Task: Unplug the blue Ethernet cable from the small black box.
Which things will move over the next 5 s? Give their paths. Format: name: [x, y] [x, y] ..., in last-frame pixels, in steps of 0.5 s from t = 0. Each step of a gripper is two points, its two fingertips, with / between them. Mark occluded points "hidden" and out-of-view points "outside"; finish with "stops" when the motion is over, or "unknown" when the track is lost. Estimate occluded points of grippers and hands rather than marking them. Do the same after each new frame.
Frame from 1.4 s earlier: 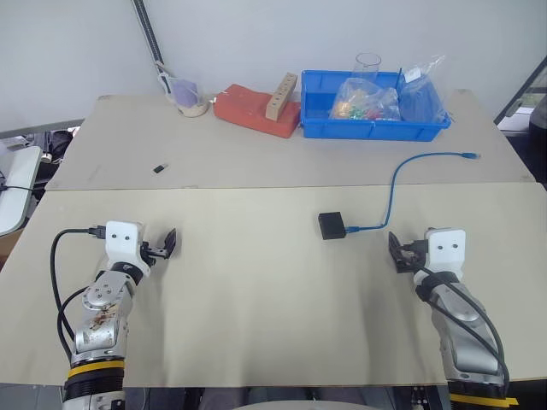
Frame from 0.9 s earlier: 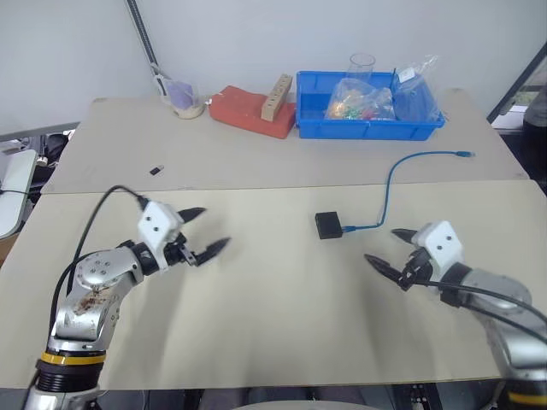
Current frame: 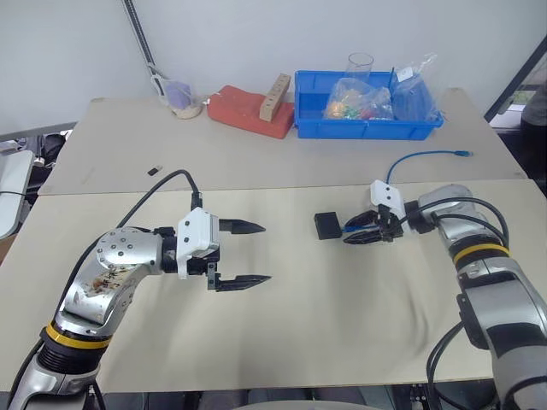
small black box: [329, 225] [313, 199] [277, 192] [271, 198] [275, 207] [277, 210] [279, 214] [282, 218] [283, 218] [283, 218] [278, 220]
blue Ethernet cable: [397, 175] [387, 172] [356, 173] [351, 173] [356, 180] [359, 182] [360, 185] [362, 188] [361, 188] [361, 189] [365, 186]
left gripper: [266, 229]/[272, 277] [248, 204]/[265, 232] [268, 189]/[281, 203] [274, 197]/[283, 205] [282, 206]/[287, 215] [285, 209]/[289, 219] [287, 212]/[291, 223] [288, 216]/[292, 228] [290, 216]/[293, 228] [290, 217]/[294, 228] [283, 218]/[289, 229]
right gripper: [344, 225]/[343, 241] [330, 205]/[330, 210] [298, 191]/[299, 201] [293, 196]/[293, 212] [299, 201]/[297, 222] [297, 209]/[295, 230] [295, 217]/[294, 230] [294, 224]/[294, 229] [296, 221]/[294, 234] [296, 226]/[295, 234] [321, 237]/[319, 251]

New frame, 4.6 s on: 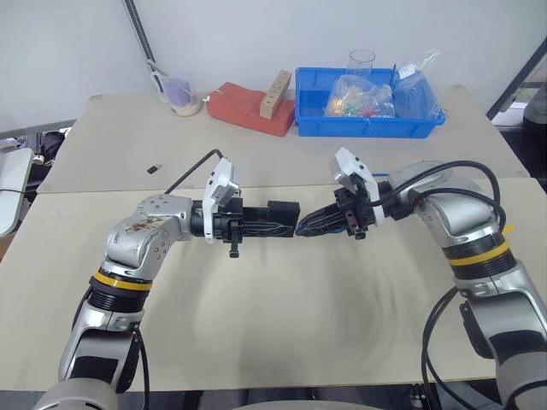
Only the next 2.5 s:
small black box: [283, 219] [276, 220] [251, 206] [249, 199] stops
left gripper: [290, 217]/[294, 228] [282, 218]/[287, 229] [256, 205]/[264, 214] [251, 196]/[258, 203] [228, 198]/[253, 214] [173, 187]/[199, 219]
right gripper: [297, 227]/[295, 233] [328, 240]/[325, 256] [334, 199]/[320, 234] [329, 193]/[306, 223] [333, 192]/[310, 223] [370, 204]/[350, 235]

